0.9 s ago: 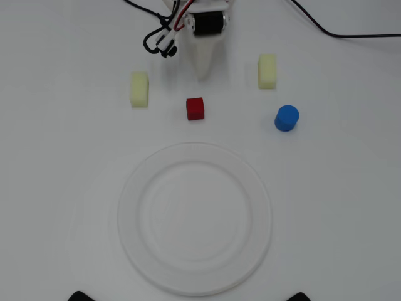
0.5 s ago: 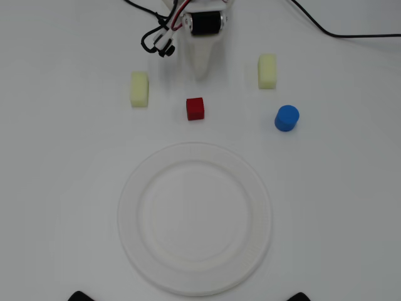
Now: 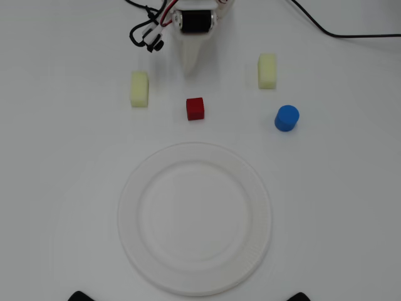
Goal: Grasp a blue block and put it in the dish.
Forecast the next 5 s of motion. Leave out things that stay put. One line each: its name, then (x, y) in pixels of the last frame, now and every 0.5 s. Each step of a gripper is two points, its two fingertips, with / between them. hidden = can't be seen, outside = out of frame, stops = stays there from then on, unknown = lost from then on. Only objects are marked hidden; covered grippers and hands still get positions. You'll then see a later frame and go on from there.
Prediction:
blue cylindrical block: (287, 118) (287, 118) (287, 118) (287, 118) (287, 118) (286, 118) (284, 117) (232, 147) (198, 176) (205, 191) (201, 198)
gripper: (188, 61)/(188, 61) (208, 62)/(213, 72) (258, 67)/(287, 92) (278, 87)/(310, 112) (278, 103)/(307, 125) (276, 108)/(297, 126) (276, 109)/(285, 116) (252, 120)/(259, 126) (196, 172)/(200, 180) (203, 177)/(207, 186) (204, 183)/(219, 220)

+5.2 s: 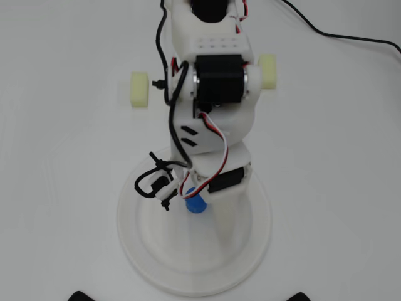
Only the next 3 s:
gripper: (205, 187)/(222, 228) (213, 127)/(232, 167) (202, 49)/(217, 84) (197, 62)/(206, 87) (196, 77)/(197, 89) (202, 70)/(202, 70) (202, 70)/(202, 70)

